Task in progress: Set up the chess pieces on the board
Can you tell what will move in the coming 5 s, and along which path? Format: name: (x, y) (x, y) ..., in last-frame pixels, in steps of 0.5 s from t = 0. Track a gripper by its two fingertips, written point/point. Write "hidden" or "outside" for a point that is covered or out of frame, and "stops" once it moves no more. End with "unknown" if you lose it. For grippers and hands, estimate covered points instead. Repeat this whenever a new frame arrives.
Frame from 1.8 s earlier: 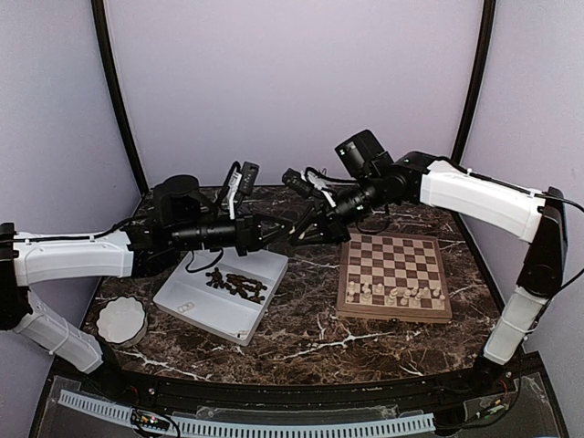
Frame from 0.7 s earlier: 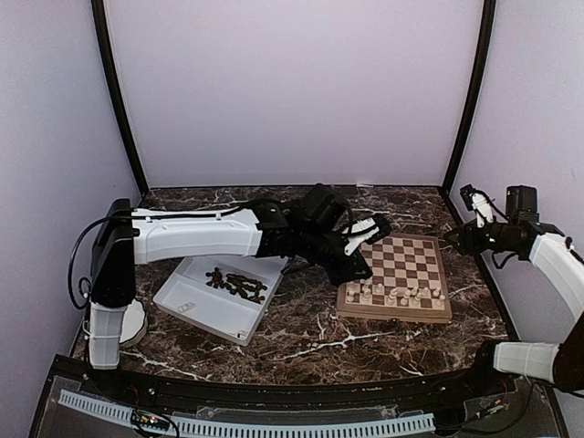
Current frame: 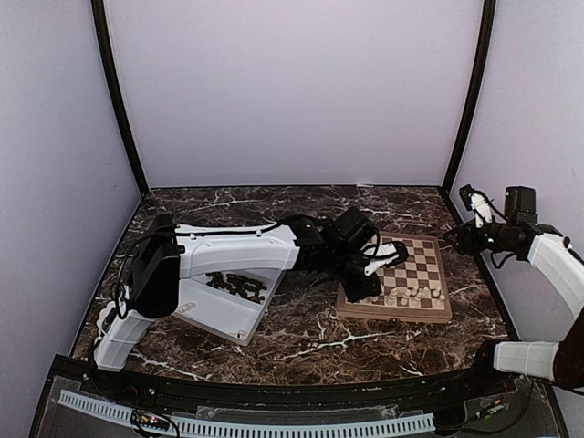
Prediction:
robot's left gripper: (377, 289)/(379, 294) (381, 293)/(383, 297) (381, 290)/(383, 295) (380, 291)/(383, 296) (381, 285)/(386, 294) (344, 243)/(353, 256) (209, 269)/(220, 275) (187, 294)/(199, 300) (188, 303)/(199, 309) (182, 306)/(190, 311) (176, 308)/(178, 310)

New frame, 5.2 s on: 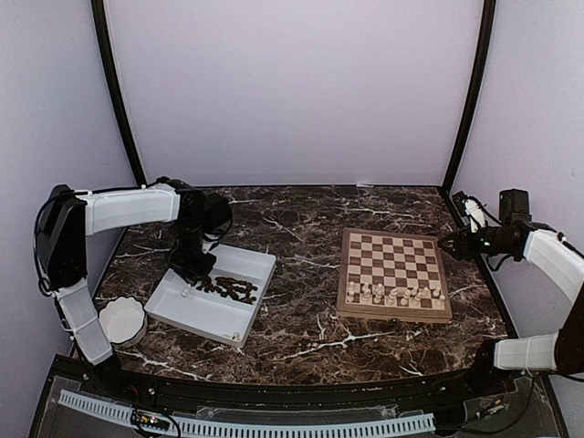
white chess piece: (187, 289) (283, 250) (353, 254) (367, 262) (367, 269) (367, 269) (367, 269) (367, 269) (405, 266) (429, 295) (431, 303)
robot's left gripper: (190, 283)/(193, 285) (286, 240)/(288, 241) (365, 245)/(366, 247) (372, 255)/(373, 257) (367, 262)/(371, 269) (354, 241)/(364, 253) (296, 247)/(309, 257) (288, 248)/(301, 258) (284, 240)/(297, 250) (259, 229)/(274, 238) (256, 233)/(270, 241)
robot's right gripper: (439, 243)/(453, 236) (439, 243)/(452, 236) (435, 242)/(446, 234) (431, 245)/(441, 237) (427, 248)/(437, 240) (393, 259)/(401, 248) (367, 264)/(372, 253) (367, 267)/(367, 265) (405, 255)/(406, 253) (434, 295)/(435, 292) (434, 301)/(435, 299)

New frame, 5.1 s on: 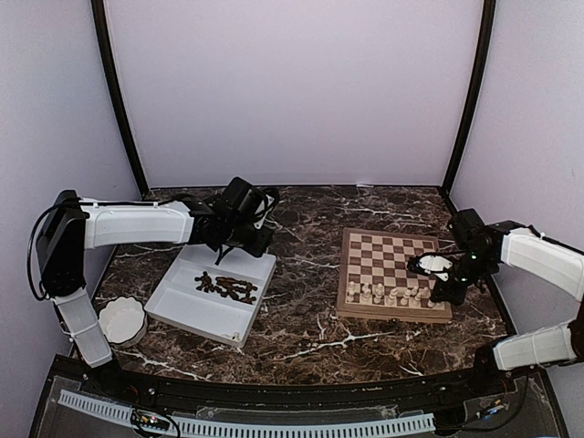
white pawn: (236, 336) (236, 336) (236, 336) (236, 336) (236, 336) (236, 336) (236, 336) hidden hidden (229, 320) (230, 317)
white pawn: (230, 337) (230, 337) (230, 337) (230, 337) (230, 337) (230, 337) (230, 337) hidden (224, 328) (227, 325) (228, 324)
robot's left gripper: (256, 233)/(270, 242) (256, 235)/(270, 243) (251, 242)/(265, 250) (194, 301)/(210, 304) (187, 323)/(208, 327) (219, 327)/(233, 328) (227, 327)/(242, 330) (233, 337)/(242, 341) (228, 318)/(232, 320) (221, 313)/(233, 319) (213, 310)/(227, 312)
robot's right gripper: (433, 298)/(434, 296) (430, 298)/(431, 295) (428, 288)/(431, 279) (407, 263)/(411, 255) (401, 263)/(406, 255) stops

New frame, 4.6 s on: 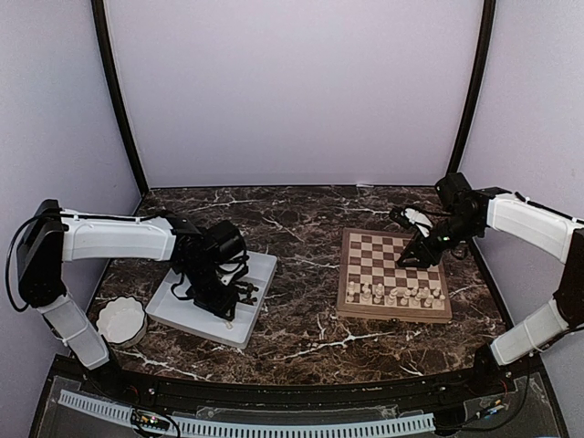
white pawn: (228, 324) (228, 324) (228, 324) (228, 324) (228, 326) (232, 324) (232, 322) (230, 322) (227, 324) (225, 327) (216, 317)
robot's left gripper: (220, 313)/(232, 318) (213, 308)/(226, 310) (224, 310)/(233, 311) (226, 314)/(237, 314) (224, 323)/(234, 323) (229, 321)/(239, 321) (224, 315)/(236, 315) (221, 316)/(233, 316) (221, 320)/(231, 320) (220, 325)/(227, 325) (210, 304)/(215, 306)
robot's right gripper: (399, 264)/(404, 256) (398, 264)/(403, 256) (398, 264)/(403, 255) (398, 263)/(403, 255) (398, 263)/(403, 255) (397, 265)/(402, 257) (396, 266)/(401, 258) (396, 266)/(400, 259) (395, 267)/(400, 259) (394, 269)/(398, 261) (374, 258)/(377, 250)

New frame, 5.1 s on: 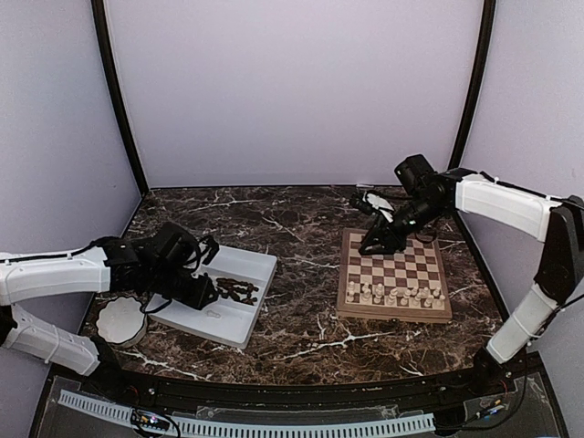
white pawn: hidden hidden hidden (266, 276) (266, 276) (281, 269) (306, 264) (389, 268) (395, 281) (393, 286) (391, 289)
robot's left gripper: (211, 294)/(216, 296) (235, 283)/(239, 287) (259, 277)/(263, 282) (262, 275)/(266, 279) (261, 274)/(265, 278) (261, 276)/(265, 281) (250, 256)/(261, 267) (251, 266)/(262, 276) stops
robot's right gripper: (360, 253)/(363, 244) (289, 254)/(290, 250) (265, 264)/(267, 265) (263, 271)/(264, 272) (263, 272)/(265, 273) (265, 274)/(266, 274) (316, 251)/(317, 250) (395, 264)/(397, 262) (397, 278)/(398, 276) (394, 282)/(396, 280) (391, 285)/(393, 282)

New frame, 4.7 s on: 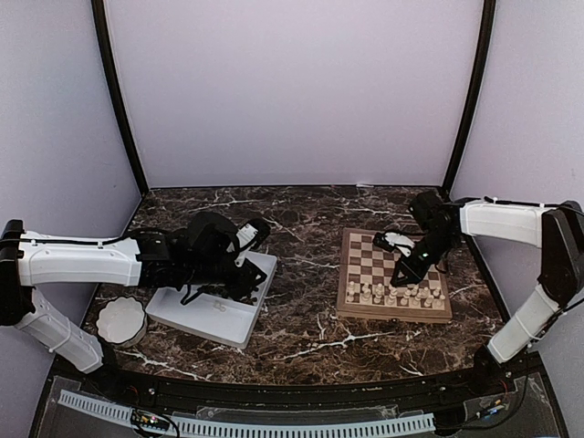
white pawn: (220, 308) (220, 308) (220, 308) hidden hidden hidden (226, 318) hidden hidden hidden hidden
robot's left gripper: (254, 268)/(265, 277) (253, 269)/(264, 277) (233, 280)/(245, 286) (202, 296)/(216, 297) (210, 298)/(231, 302) (220, 313)/(237, 316) (216, 309)/(231, 314) (227, 316)/(238, 321) (225, 316)/(234, 320) (220, 319)/(231, 324) (219, 321)/(229, 325)
robot's right gripper: (393, 283)/(395, 281) (390, 286)/(393, 282) (391, 260)/(396, 254) (387, 254)/(392, 248) (367, 264)/(369, 256) (364, 268)/(367, 260) (363, 270)/(365, 262) (364, 273)/(366, 265) (364, 274)/(366, 266) stops

